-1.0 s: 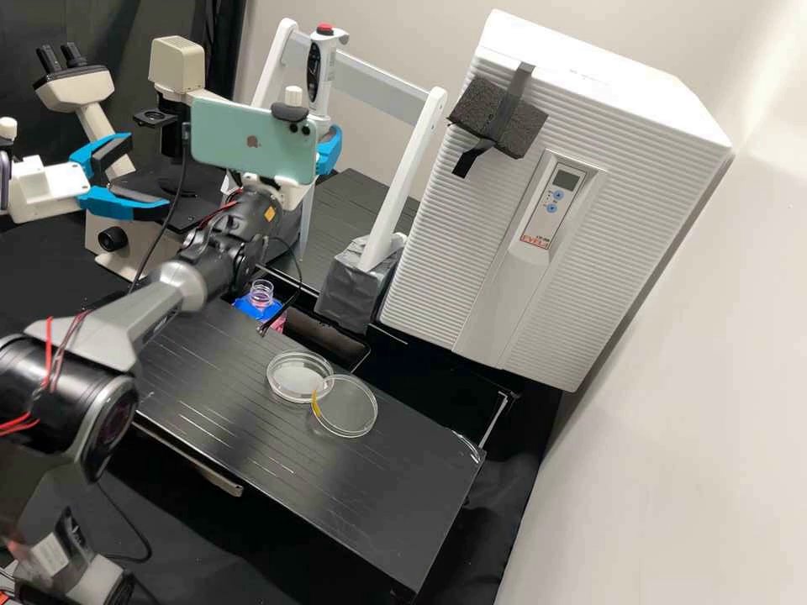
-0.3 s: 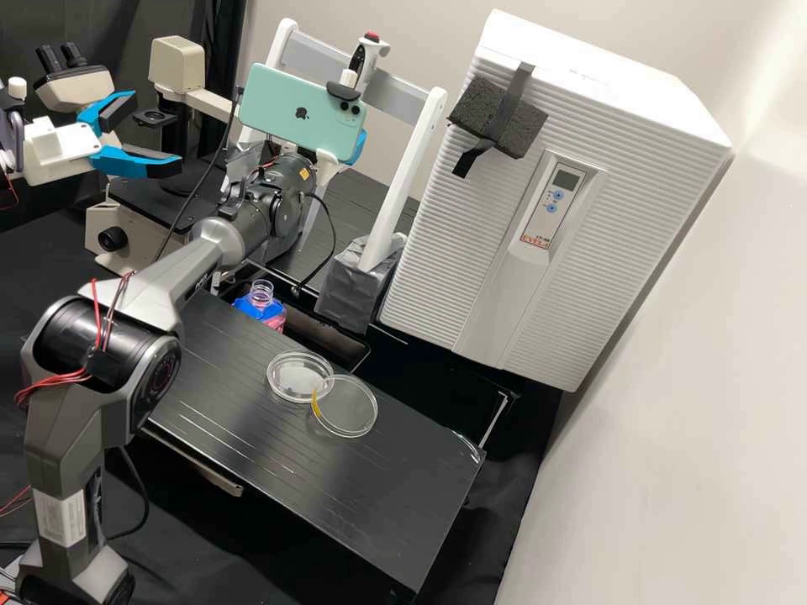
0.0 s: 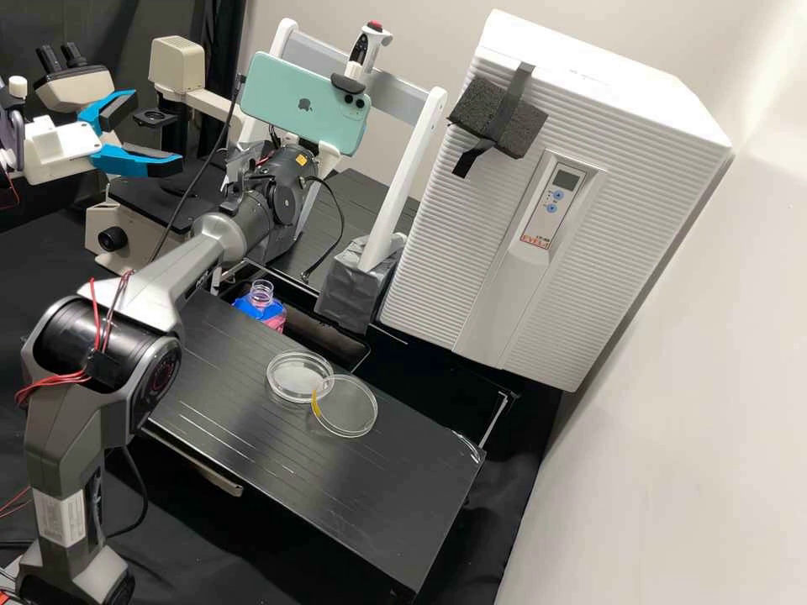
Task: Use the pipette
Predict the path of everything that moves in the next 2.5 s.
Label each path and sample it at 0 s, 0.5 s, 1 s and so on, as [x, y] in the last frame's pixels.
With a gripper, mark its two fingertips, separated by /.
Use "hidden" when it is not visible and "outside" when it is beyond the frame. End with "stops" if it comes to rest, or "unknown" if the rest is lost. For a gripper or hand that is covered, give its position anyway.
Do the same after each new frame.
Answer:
white pipette with red button: [339, 117] [325, 122] [324, 128] [322, 132] [321, 135] [319, 138]
robot's right gripper: [363, 120]/[334, 106] [349, 125]/[321, 111] [343, 129]/[315, 115] [338, 139]/[310, 125] [343, 139]/[315, 126] [372, 156]/[281, 113]

